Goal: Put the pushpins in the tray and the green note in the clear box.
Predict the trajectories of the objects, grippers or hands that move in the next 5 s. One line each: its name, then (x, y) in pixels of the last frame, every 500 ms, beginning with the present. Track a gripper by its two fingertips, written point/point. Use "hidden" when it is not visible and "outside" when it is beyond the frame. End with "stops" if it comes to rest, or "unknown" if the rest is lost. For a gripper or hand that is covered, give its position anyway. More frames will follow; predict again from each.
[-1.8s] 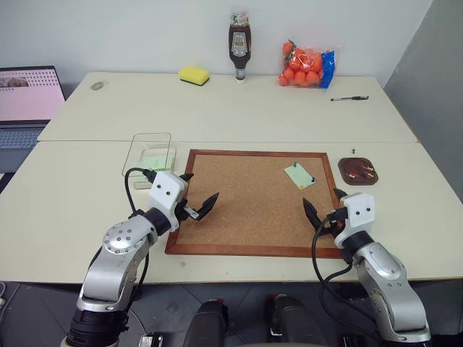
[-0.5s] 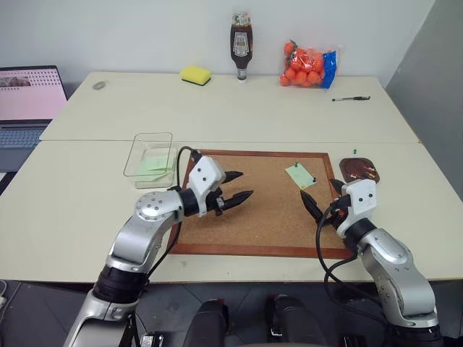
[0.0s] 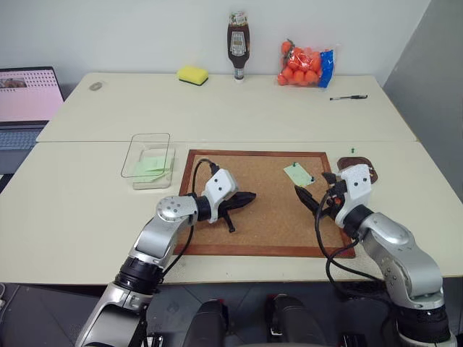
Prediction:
green pushpin: (295, 165) (295, 165) (295, 165) (295, 165) (294, 162) (317, 157) (351, 171) (359, 172) hidden (363, 173) (363, 173)
left gripper: (255, 194)/(256, 196) (258, 203)/(258, 205) (258, 205)/(258, 207) (258, 206)/(258, 208) (259, 207)/(259, 209) (262, 210)/(262, 213) stops
right gripper: (294, 185)/(321, 173) (287, 164)/(313, 156) (284, 166)/(302, 160) (292, 164)/(297, 163) (292, 162)/(295, 161) (315, 157)/(318, 156) (349, 171)/(352, 170) (345, 169)/(354, 166) (322, 174)/(337, 171) (306, 180)/(320, 176) (310, 179)/(315, 178)

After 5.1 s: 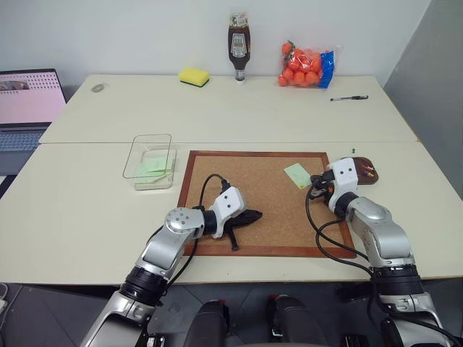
blue pushpin: (313, 179) (310, 174) (324, 167) (343, 165) (346, 164) (346, 164) (346, 164) (346, 164) hidden hidden hidden
yellow pushpin: (301, 187) (301, 188) (302, 188) (302, 188) (302, 188) (302, 188) (302, 188) (302, 188) (299, 173) (297, 165) (288, 163)
green paper note: (299, 176) (298, 175) (299, 175) (300, 176) (300, 176) (300, 176) (300, 176) (300, 176) (299, 170) (296, 160) (287, 160)
left gripper: (263, 213)/(263, 215) (262, 214)/(262, 216) (262, 214)/(262, 216) (262, 214)/(262, 216) (263, 215)/(263, 217) (263, 215)/(263, 217) (263, 215)/(263, 217) (263, 215)/(263, 218) (263, 215)/(263, 217) (255, 192)/(257, 195) (261, 173)/(265, 184)
right gripper: (311, 179)/(315, 178) (307, 173)/(311, 172) (322, 166)/(325, 165) (341, 166)/(345, 165) (342, 166)/(352, 162) (315, 180)/(330, 175) (298, 190)/(312, 183) (300, 187)/(303, 186) (297, 173)/(300, 172) (294, 165)/(297, 163) (286, 164)/(288, 161)

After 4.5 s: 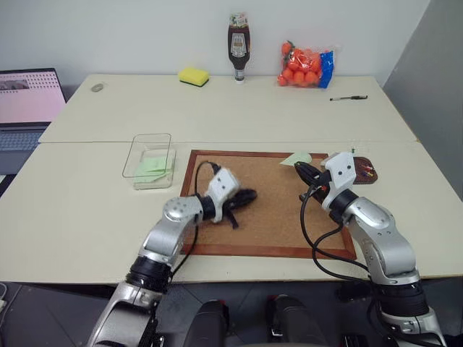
yellow pushpin: (297, 165) (288, 163) (279, 162) (276, 159) (277, 155) (286, 148) (334, 152) (341, 162) (346, 166) (348, 167) (343, 166)
green paper note: (296, 160) (287, 160) (278, 161) (274, 161) (272, 161) (273, 160) (270, 167) (276, 165) (277, 164) (277, 164) (211, 146)
left gripper: (255, 192)/(257, 195) (261, 173)/(265, 184) (267, 155)/(273, 173) (270, 154)/(275, 168) (270, 158)/(274, 166) (270, 160)/(272, 164) (264, 167)/(265, 170) (269, 165)/(270, 169) (270, 165)/(271, 168) (269, 164)/(271, 167) (207, 151)/(209, 153)
right gripper: (294, 165)/(297, 163) (286, 164)/(288, 161) (277, 162)/(279, 160) (273, 160)/(276, 158) (275, 155)/(277, 153) (284, 149)/(286, 147) (333, 153)/(335, 151) (340, 162)/(343, 160) (344, 166)/(347, 164) (341, 166)/(351, 161) (276, 173)/(289, 156)

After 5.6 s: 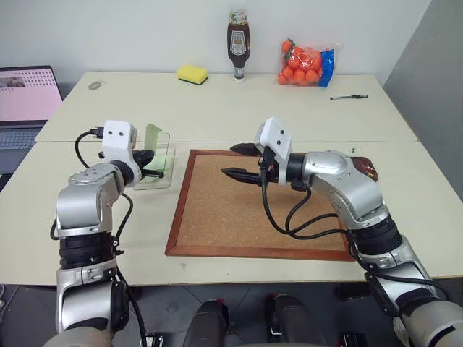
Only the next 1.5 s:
green paper note: (151, 140) (160, 150) (158, 153) hidden
left gripper: (152, 152)/(154, 154) (144, 146)/(156, 148) (150, 148)/(178, 149) (180, 155)/(212, 155)
right gripper: (221, 170)/(229, 148) (222, 173)/(231, 151) (238, 177)/(247, 157) (260, 181)/(271, 163)

